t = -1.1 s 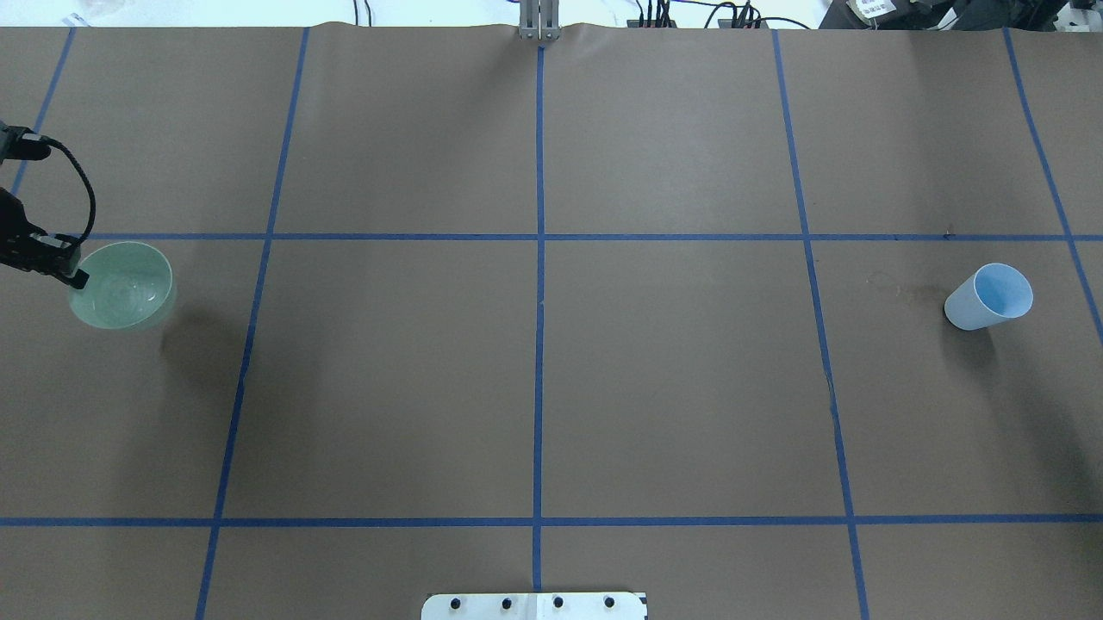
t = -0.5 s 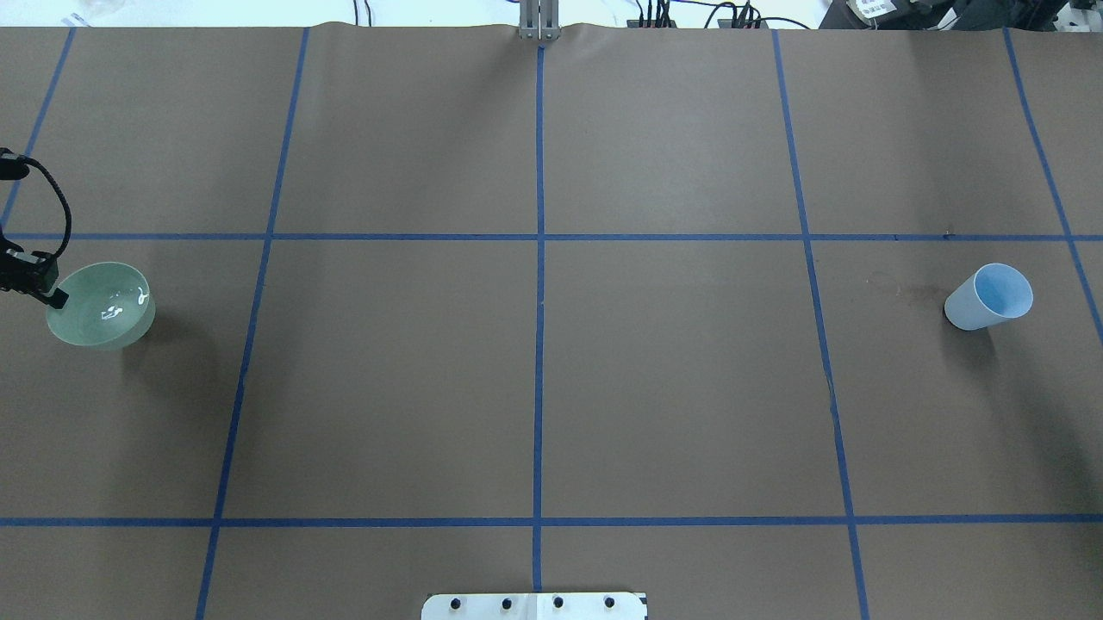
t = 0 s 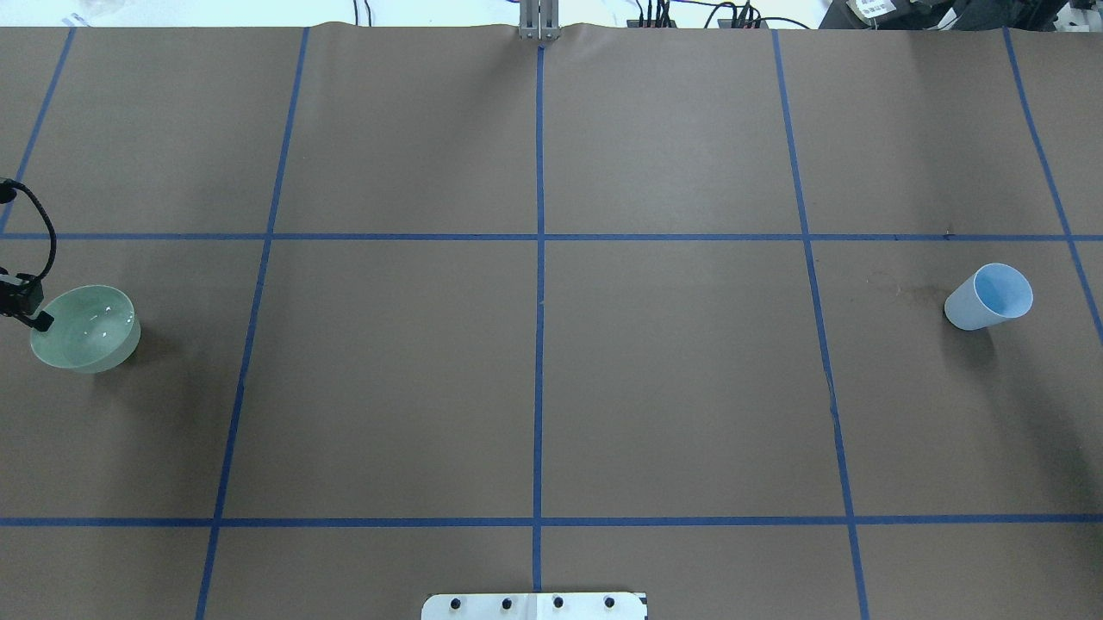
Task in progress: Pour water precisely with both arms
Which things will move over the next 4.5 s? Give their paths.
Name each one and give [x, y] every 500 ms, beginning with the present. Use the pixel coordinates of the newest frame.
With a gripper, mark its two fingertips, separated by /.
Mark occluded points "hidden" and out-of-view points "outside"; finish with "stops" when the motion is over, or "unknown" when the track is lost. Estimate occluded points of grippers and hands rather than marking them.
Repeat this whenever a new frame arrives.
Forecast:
robot's left gripper: [46, 325]/[48, 325] [31, 327]/[48, 328] outside outside outside outside outside outside outside outside

